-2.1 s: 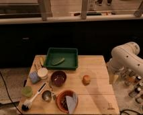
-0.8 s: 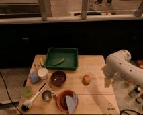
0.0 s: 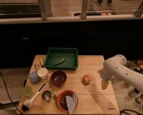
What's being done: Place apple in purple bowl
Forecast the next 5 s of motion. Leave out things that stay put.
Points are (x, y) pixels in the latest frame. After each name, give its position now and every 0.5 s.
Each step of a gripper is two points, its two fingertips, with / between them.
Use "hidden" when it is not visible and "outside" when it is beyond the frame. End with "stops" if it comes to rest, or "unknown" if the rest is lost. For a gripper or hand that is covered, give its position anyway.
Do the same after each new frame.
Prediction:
robot's right gripper: (103, 89)/(99, 74) (102, 89)/(97, 74) (100, 89)/(94, 74) (99, 89)/(92, 75) (98, 89)/(90, 75) (96, 89)/(88, 75) (95, 88)/(86, 75) (94, 87)/(84, 75) stops

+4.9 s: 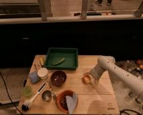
red-yellow apple: (86, 80) (87, 80) (89, 81) (92, 82) (93, 80) (92, 78) (90, 77) (84, 76) (78, 76) (73, 75) (68, 75)
robot's right gripper: (94, 87)/(84, 76) (93, 86)/(85, 77) (91, 83)/(89, 81) (92, 82)/(91, 81) (93, 81)/(93, 80) (93, 79)/(92, 79) (90, 77)/(89, 76) (83, 77)/(82, 76) (78, 76)/(77, 75) (72, 76)/(71, 75) (68, 75)/(67, 75)

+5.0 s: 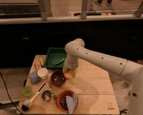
red-yellow apple: (68, 75) (66, 75) (63, 76) (61, 76) (60, 76) (59, 77) (59, 77) (59, 76) (59, 76) (60, 77) (61, 76)
robot's right gripper: (68, 75)/(67, 75) (65, 75)/(64, 75) (63, 76)/(62, 76) (61, 77)/(60, 76) (59, 77)/(58, 77) (58, 77)/(57, 77) (58, 77)/(57, 77) (59, 77)/(58, 77) (58, 77)/(57, 77) (59, 77)/(58, 77) (60, 77)/(59, 77)

